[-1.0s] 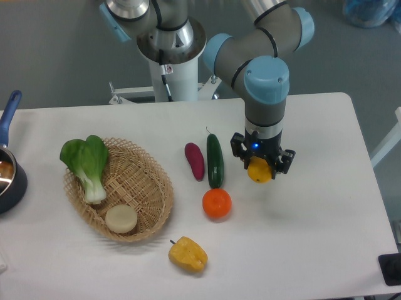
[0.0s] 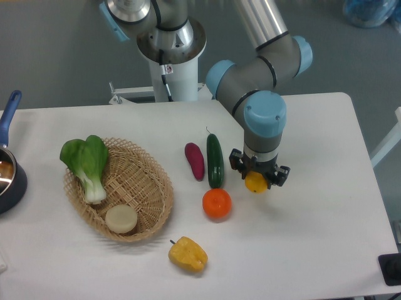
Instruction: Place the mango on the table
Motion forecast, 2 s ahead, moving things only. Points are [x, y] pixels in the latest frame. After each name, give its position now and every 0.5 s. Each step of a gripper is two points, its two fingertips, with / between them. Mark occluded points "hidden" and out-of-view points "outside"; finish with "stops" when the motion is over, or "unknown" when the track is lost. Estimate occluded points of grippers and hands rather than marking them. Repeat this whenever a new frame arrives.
yellow mango: [256, 181] [258, 205] [257, 228] [258, 226] [260, 224]
gripper: [260, 183]/[254, 181] [262, 211]/[253, 208] [276, 225]/[242, 215] [285, 214]/[250, 207] [310, 181]/[274, 173]

